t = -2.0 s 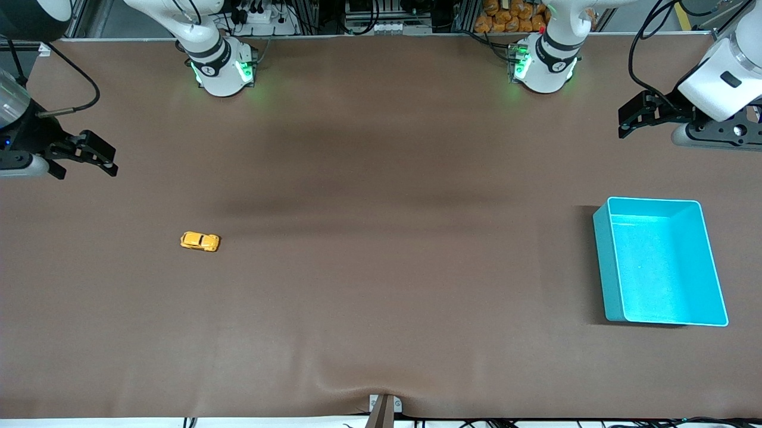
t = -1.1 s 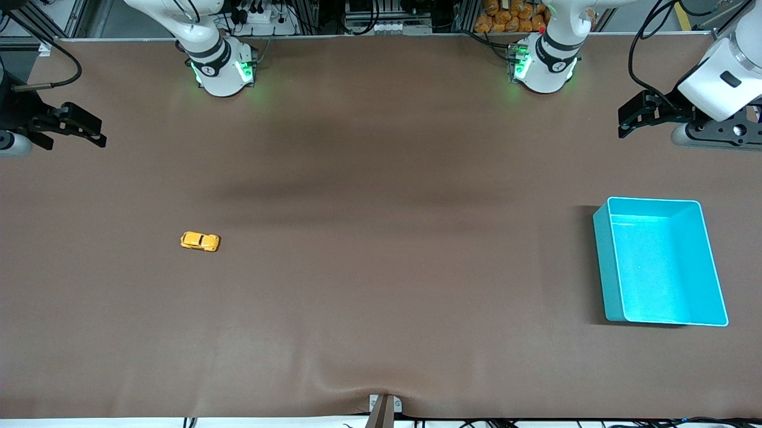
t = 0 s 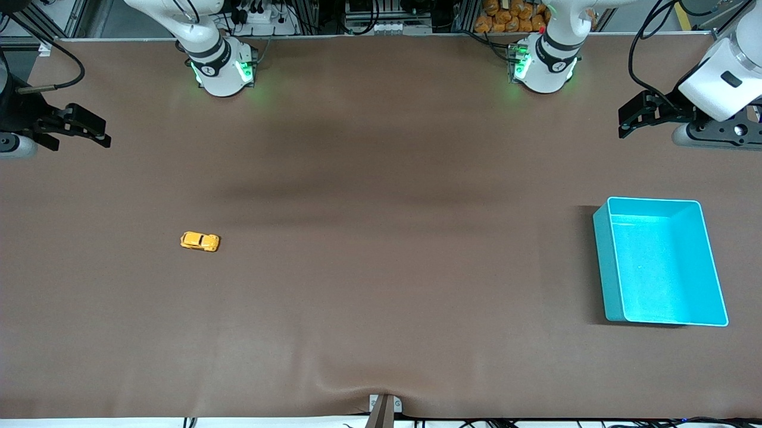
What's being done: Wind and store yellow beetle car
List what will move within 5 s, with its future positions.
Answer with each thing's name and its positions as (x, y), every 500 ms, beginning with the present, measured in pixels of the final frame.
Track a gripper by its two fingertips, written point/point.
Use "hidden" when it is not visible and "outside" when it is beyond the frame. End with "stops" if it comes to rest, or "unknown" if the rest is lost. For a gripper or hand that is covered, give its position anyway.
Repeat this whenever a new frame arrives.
yellow beetle toy car: (200, 241) (200, 241) (200, 241) (200, 241) (200, 241) hidden (200, 241) hidden hidden hidden (183, 243)
robot's right gripper: (60, 146)/(108, 143) (62, 147)/(109, 144) (84, 162)/(127, 157) (158, 205)/(194, 191) (187, 235)/(211, 210) (196, 250)/(211, 220) (196, 250)/(203, 226) (194, 251)/(199, 229) (195, 250)/(198, 233) (193, 248)/(196, 235) (178, 248)/(181, 235)

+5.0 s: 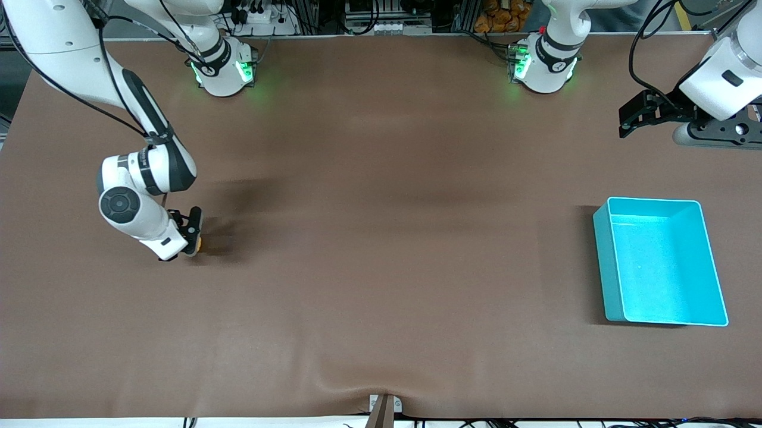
yellow beetle toy car: (183, 243) (171, 243) (158, 244) (153, 244) (197, 243) (290, 239) (399, 231) (468, 223) (481, 221) stops
robot's left gripper: (623, 133)/(674, 137) (623, 133)/(674, 137) (623, 133)/(674, 137) (623, 133)/(674, 137) (623, 133)/(674, 137) (622, 133)/(674, 137) (622, 135)/(673, 138) (617, 137)/(667, 139) (585, 160)/(629, 157) (526, 185)/(562, 174) (498, 203)/(526, 185)
robot's right gripper: (177, 248)/(179, 235) (167, 249)/(169, 236) (153, 248)/(155, 235) (142, 252)/(145, 236) (109, 273)/(117, 240) (110, 271)/(118, 239) (111, 270)/(118, 237) (111, 270)/(119, 237) (104, 268)/(115, 234) (72, 257)/(102, 221) (46, 227)/(91, 198)

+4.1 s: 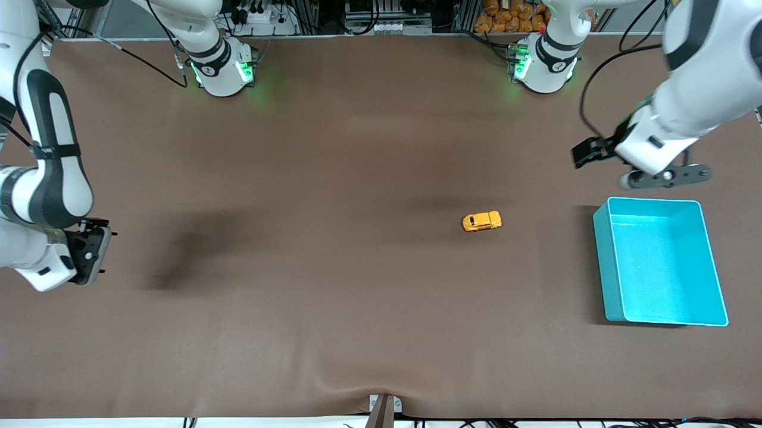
yellow beetle toy car: (482, 221) (482, 221) (482, 221) (482, 221) (482, 221) (482, 221) (519, 230) (561, 239) (603, 249) (645, 259) (664, 260)
robot's left gripper: (578, 164)/(621, 159) (521, 187)/(555, 175) (497, 206)/(523, 187) (473, 224)/(490, 200) (472, 234)/(481, 207) (474, 235)/(481, 207) (478, 235)/(482, 216) (487, 247)/(492, 231) (556, 262)/(566, 248) (631, 266)/(646, 254) (655, 256)/(675, 252)
robot's right gripper: (101, 269)/(112, 234) (68, 250)/(102, 215) (43, 223)/(91, 197) stops

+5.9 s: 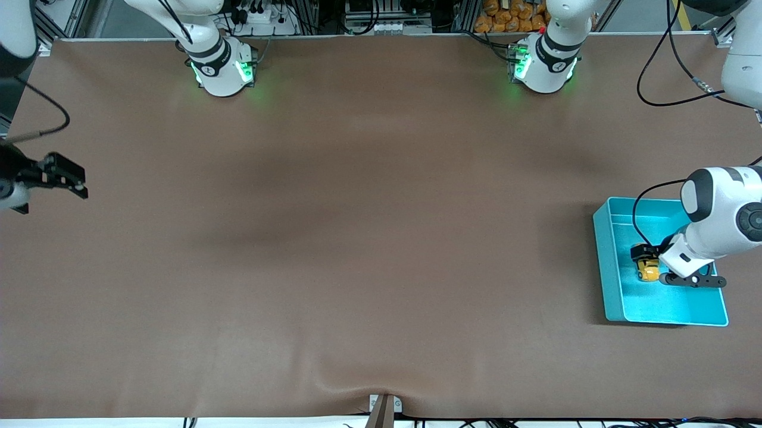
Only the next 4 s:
robot's left gripper: (636, 259)/(668, 261) (654, 266)/(693, 268) (663, 246)/(706, 245) (666, 214)/(712, 214) (660, 186)/(709, 187) (646, 142)/(699, 144) (645, 129)/(697, 131) stops
robot's right gripper: (31, 209)/(85, 194) (41, 207)/(94, 189) (52, 194)/(104, 179) (54, 185)/(106, 174) (45, 160)/(97, 153) (51, 153)/(102, 155) (59, 162)/(108, 165) (51, 153)/(101, 156) (50, 146)/(99, 149)

